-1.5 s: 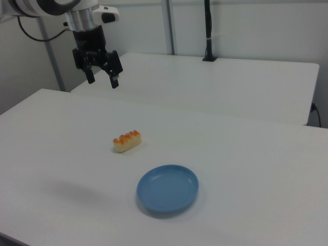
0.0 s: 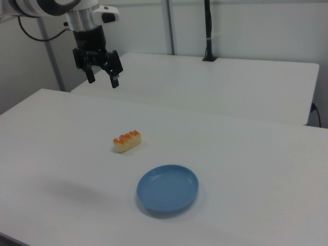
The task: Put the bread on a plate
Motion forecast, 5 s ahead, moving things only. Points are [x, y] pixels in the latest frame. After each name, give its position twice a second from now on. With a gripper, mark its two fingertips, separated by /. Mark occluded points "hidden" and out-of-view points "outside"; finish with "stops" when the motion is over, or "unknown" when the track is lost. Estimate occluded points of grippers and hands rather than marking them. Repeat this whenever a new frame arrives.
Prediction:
toasted bread loaf: [127, 141] [127, 141] [127, 141] [127, 141] [127, 141] [127, 141] [127, 141] [127, 141] [127, 141] [130, 130] [132, 118]
gripper: [116, 86]/[94, 82] [116, 87]/[94, 82] [116, 87]/[94, 83] [116, 89]/[96, 84] [123, 91]/[106, 85] [123, 106]/[109, 98] [125, 125]/[113, 116] [131, 134]/[119, 127] [136, 142]/[125, 136] [134, 149]/[126, 144] [137, 131]/[132, 128]

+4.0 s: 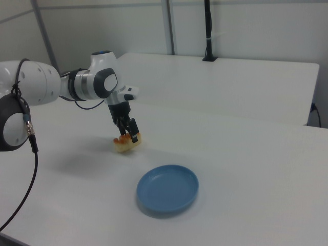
toasted bread loaf: [127, 141] [130, 129] [133, 117] [138, 113] [151, 135] [162, 158] [166, 177] [169, 186] [170, 189] stops
gripper: [136, 142]/[125, 135] [133, 148]/[126, 144] [138, 130]/[133, 127] [139, 109]/[131, 106] [156, 130]/[148, 127] [167, 167]/[159, 162] [171, 182]/[163, 177] [175, 182]/[159, 172] [158, 121]/[142, 112] [125, 89]/[107, 83] [123, 85]/[103, 83]

